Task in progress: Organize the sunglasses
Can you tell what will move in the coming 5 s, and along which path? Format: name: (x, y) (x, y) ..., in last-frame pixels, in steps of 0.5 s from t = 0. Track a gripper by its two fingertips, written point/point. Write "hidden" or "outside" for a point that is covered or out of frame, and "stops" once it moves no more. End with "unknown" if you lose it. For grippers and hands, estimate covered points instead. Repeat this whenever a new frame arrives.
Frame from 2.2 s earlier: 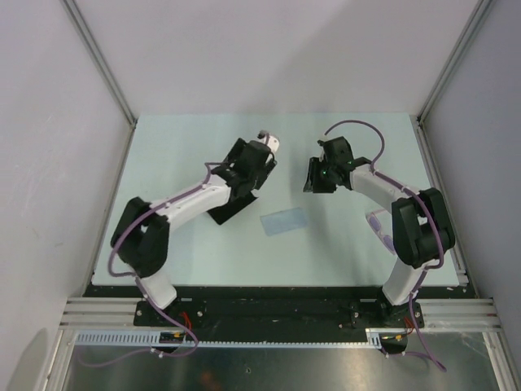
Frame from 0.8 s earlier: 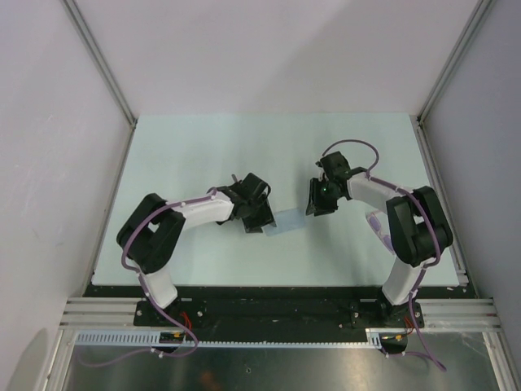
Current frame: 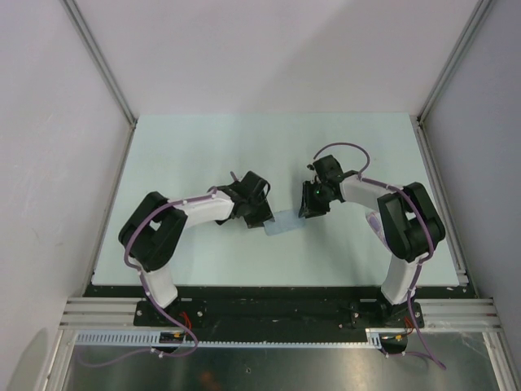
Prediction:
light blue cloth: (284, 222) (286, 222) (286, 222) (286, 222) (286, 222) (285, 221) (283, 213) (276, 202) (255, 194) (240, 198) (236, 203)
robot's left gripper: (263, 224)/(273, 220) (268, 223)/(271, 222) (269, 223)/(269, 223) (269, 223)/(269, 223) (270, 223)/(270, 223) (268, 222)/(268, 222) (266, 214)/(266, 214) (261, 205)/(261, 205) (239, 199)/(239, 199) (224, 206)/(224, 206) (220, 212)/(220, 212)
robot's right gripper: (300, 216)/(305, 216) (301, 217)/(302, 217) (299, 215)/(305, 215) (298, 215)/(305, 215) (301, 215)/(301, 215) (300, 214)/(300, 214) (297, 207)/(297, 207) (289, 191)/(289, 191) (267, 181)/(267, 181) (248, 186)/(248, 186) (248, 194)/(248, 194)

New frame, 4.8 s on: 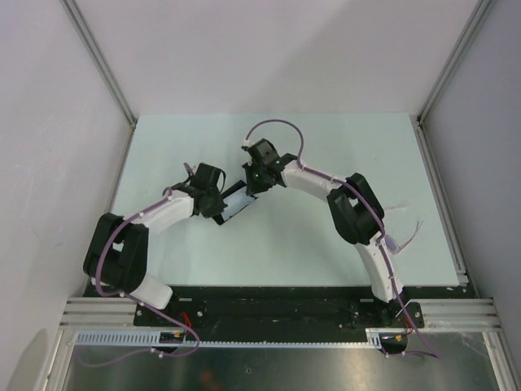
robot's left gripper: (220, 210)/(220, 210) (219, 211)/(219, 211) (218, 209)/(218, 209) (217, 208)/(217, 208) (217, 205)/(217, 205) (214, 206)/(218, 205) (213, 205)/(218, 203) (213, 203)/(218, 201) (201, 197)/(206, 195) (202, 203)/(205, 202) (204, 206)/(207, 204)
robot's right gripper: (249, 193)/(249, 193) (246, 193)/(246, 193) (244, 190)/(244, 190) (243, 190)/(243, 190) (242, 188)/(242, 188) (240, 188)/(244, 188) (240, 187)/(245, 186) (239, 181)/(241, 180) (226, 193)/(226, 193) (221, 206)/(221, 206) (221, 203)/(221, 203)

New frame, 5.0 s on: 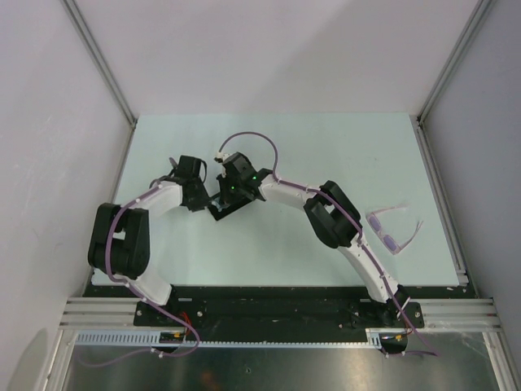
robot's left gripper: (204, 207)/(208, 205) (207, 207)/(207, 207) (207, 206)/(207, 206) (207, 206)/(207, 206) (207, 206)/(208, 206) (195, 199)/(199, 197) (184, 201)/(188, 198) stops
robot's right gripper: (222, 203)/(222, 203) (221, 202)/(221, 202) (218, 206)/(218, 206) (225, 200)/(225, 200) (221, 194)/(225, 193) (214, 201)/(219, 198) (215, 205)/(219, 201) stops

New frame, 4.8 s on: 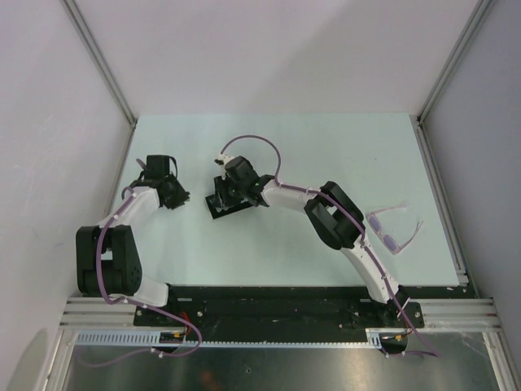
robot's left gripper: (183, 202)/(187, 199) (185, 202)/(188, 200) (192, 206)/(200, 201) (193, 191)/(203, 184) (208, 197)/(215, 193) (208, 197)/(215, 193) (208, 197)/(215, 193) (208, 197)/(215, 193) (208, 197)/(215, 193) (208, 197)/(215, 193) (203, 197)/(209, 193)
robot's right gripper: (215, 205)/(220, 203) (214, 203)/(220, 200) (218, 207)/(219, 206) (228, 212)/(229, 211) (225, 207)/(227, 206) (226, 213)/(227, 213) (223, 212)/(224, 212) (218, 208)/(219, 207) (220, 212)/(221, 212) (213, 198)/(214, 197) (216, 205)/(217, 204)

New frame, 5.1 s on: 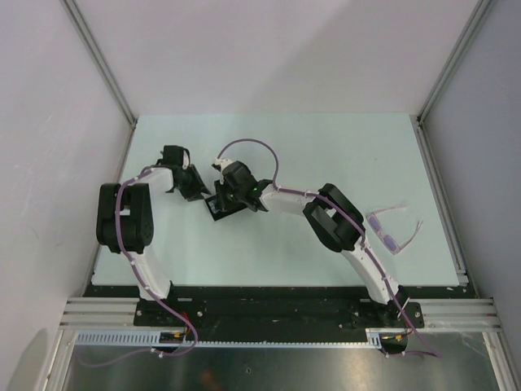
robot's left gripper: (203, 197)/(209, 193) (200, 197)/(206, 193) (209, 192)/(214, 189) (220, 199)/(222, 198) (220, 196)/(221, 196) (219, 199)/(220, 199) (217, 199)/(219, 198) stops
robot's right gripper: (217, 207)/(218, 206) (217, 207)/(218, 207) (230, 188)/(235, 186) (234, 193)/(234, 193) (233, 191)/(233, 191) (231, 198)/(231, 198) (238, 193)/(238, 193) (243, 191)/(243, 191) (247, 191)/(247, 191) (237, 184)/(237, 184) (237, 192)/(237, 192)

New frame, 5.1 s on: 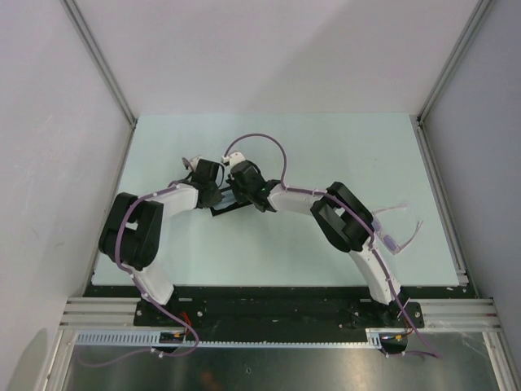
robot's left gripper: (215, 200)/(216, 199) (215, 200)/(216, 200) (215, 200)/(216, 200) (214, 200)/(215, 199) (213, 191)/(217, 189) (202, 174)/(226, 166) (201, 170)/(225, 163) (210, 174)/(233, 168) stops
robot's right gripper: (238, 191)/(238, 191) (244, 189)/(244, 189) (247, 188)/(247, 188) (247, 190)/(247, 190) (246, 184)/(246, 184) (293, 156)/(319, 158) (374, 188)/(396, 205) (408, 228)/(423, 252) (400, 234)/(413, 255) (400, 245)/(406, 255) (394, 240)/(394, 240)

